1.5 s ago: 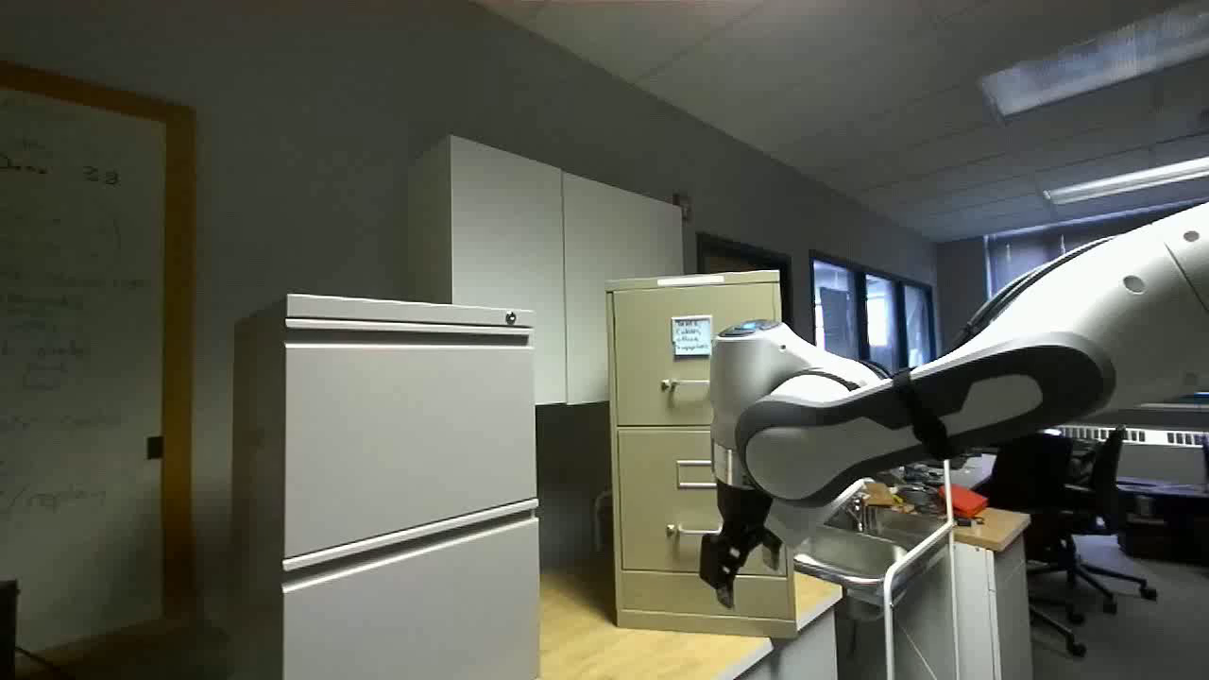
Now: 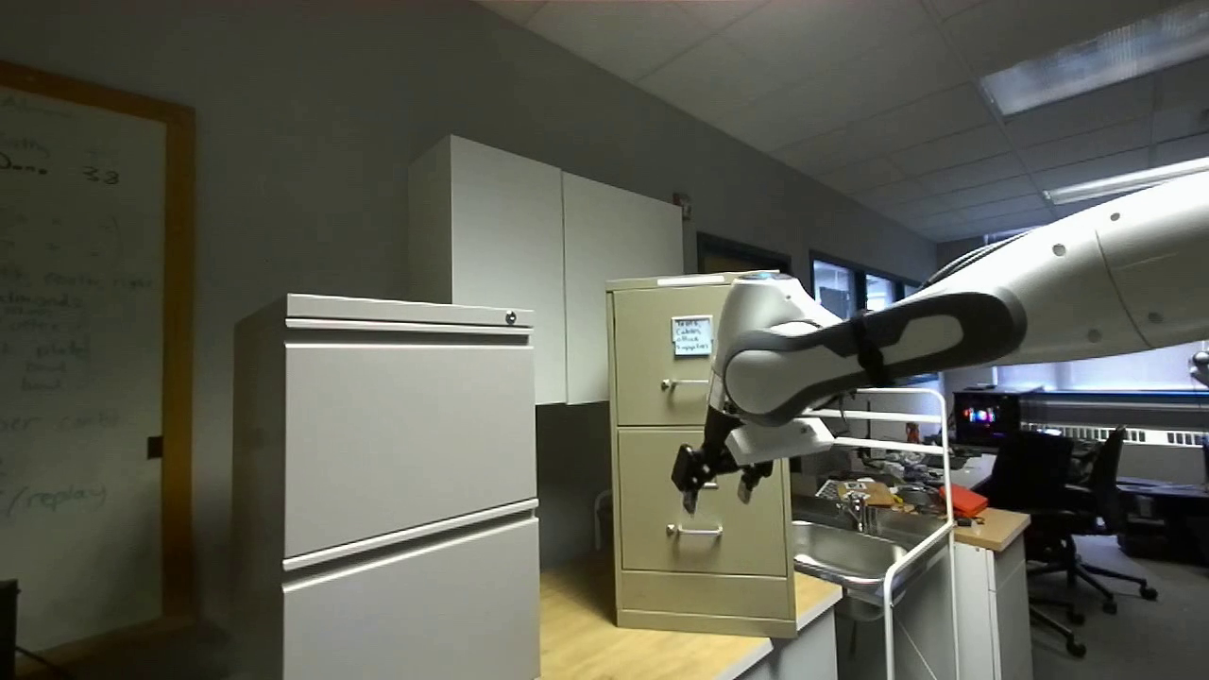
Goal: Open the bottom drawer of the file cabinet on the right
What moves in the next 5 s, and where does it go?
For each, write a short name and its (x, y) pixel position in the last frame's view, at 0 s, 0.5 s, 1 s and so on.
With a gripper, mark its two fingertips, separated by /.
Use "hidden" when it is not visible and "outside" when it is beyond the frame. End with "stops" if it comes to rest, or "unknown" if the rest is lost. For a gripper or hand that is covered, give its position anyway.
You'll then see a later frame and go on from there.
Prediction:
gripper: (742, 496)/(693, 505) (713, 468)/(665, 457) (727, 490)/(685, 470) (745, 525)/(709, 500) (753, 558)/(720, 531) (738, 556)/(709, 526) (715, 537)/(687, 507) (730, 563)/(701, 534) (725, 552)/(703, 535) stops

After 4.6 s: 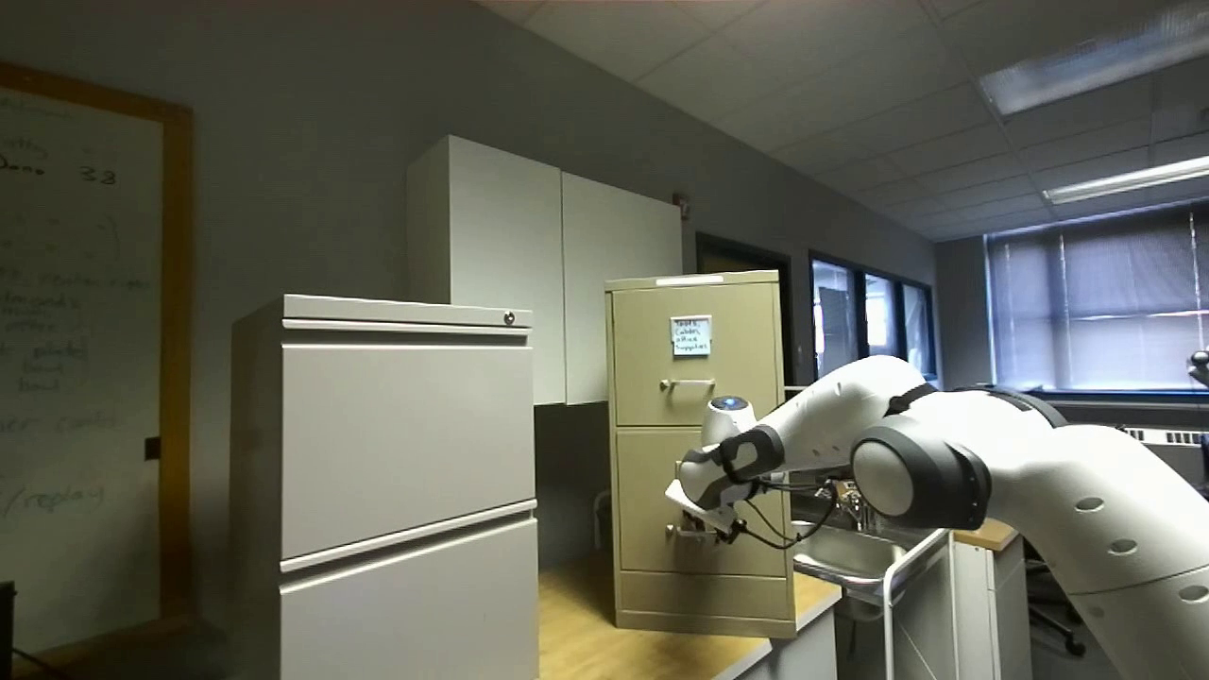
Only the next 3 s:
beige file cabinet drawer: (701, 502) (701, 507) (701, 518) (700, 537) (699, 557) (698, 567) (697, 569)
gripper: (717, 544)/(702, 536) (718, 549)/(703, 541) (721, 563)/(703, 556) (723, 585)/(703, 578) (726, 618)/(704, 610) (733, 642)/(707, 636) (759, 625)/(709, 619)

